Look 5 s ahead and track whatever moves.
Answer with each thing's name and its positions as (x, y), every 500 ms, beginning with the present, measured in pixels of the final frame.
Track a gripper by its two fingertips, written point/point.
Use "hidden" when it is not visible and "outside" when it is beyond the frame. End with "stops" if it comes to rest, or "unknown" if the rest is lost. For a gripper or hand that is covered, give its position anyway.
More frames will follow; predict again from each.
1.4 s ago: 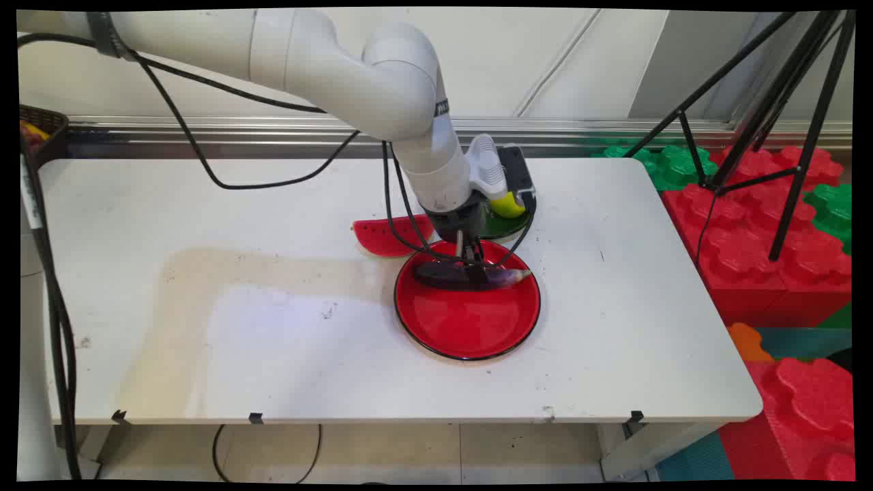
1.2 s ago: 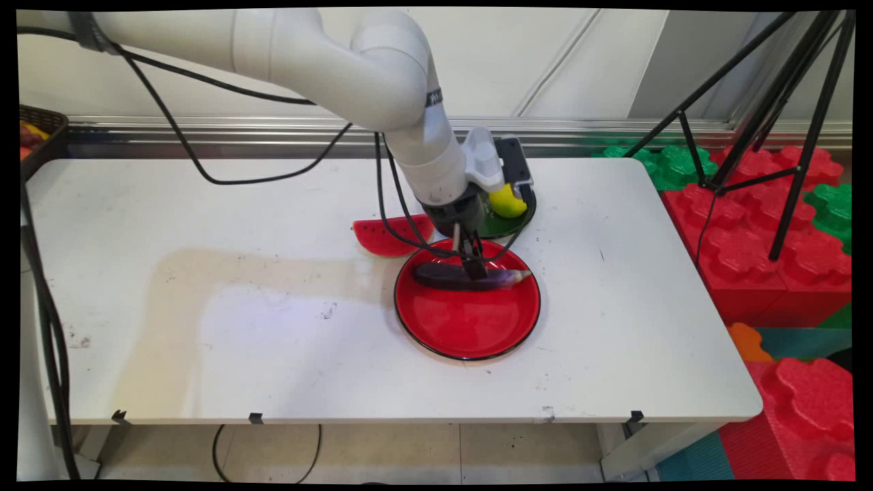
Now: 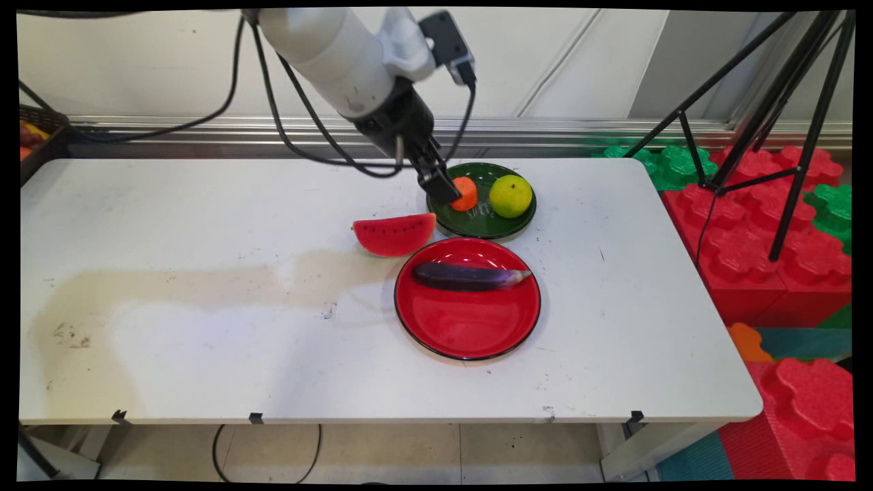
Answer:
orange toy carrot: (462, 194) (462, 194) (462, 194) (462, 194) (461, 195) (461, 194) (459, 185) (457, 168) (456, 154) (455, 180) (456, 228)
black robot gripper: (446, 203)/(456, 195) (445, 184)/(453, 177) (459, 185)/(455, 174) (472, 194)/(456, 181) (476, 204)/(457, 188) (474, 203)/(459, 191) (471, 193)/(457, 182) (469, 175)/(456, 165) (468, 163)/(455, 151) (464, 196)/(455, 179) (463, 246)/(457, 227)

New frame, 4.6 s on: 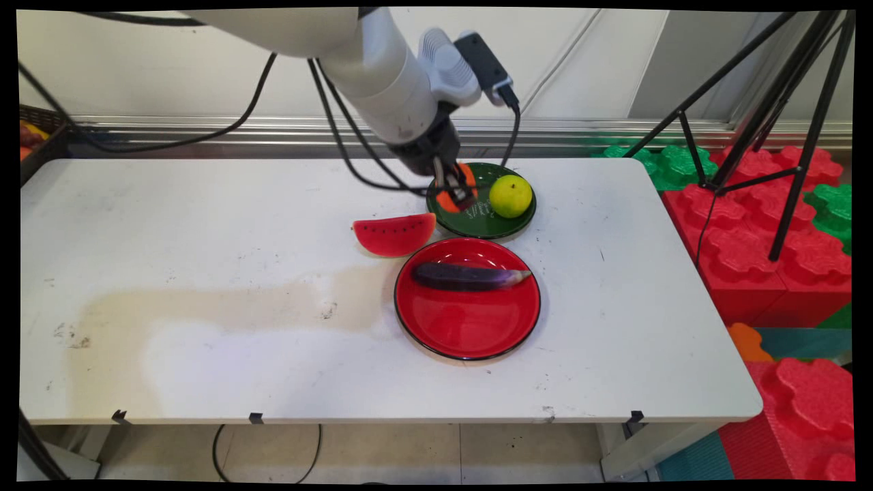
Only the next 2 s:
orange toy carrot: (456, 188) (457, 238) (456, 267) (455, 292) (454, 312)
black robot gripper: (464, 205)/(456, 187) (463, 257)/(458, 237) (463, 287)/(459, 266) (464, 312)/(459, 289) (465, 333)/(460, 310)

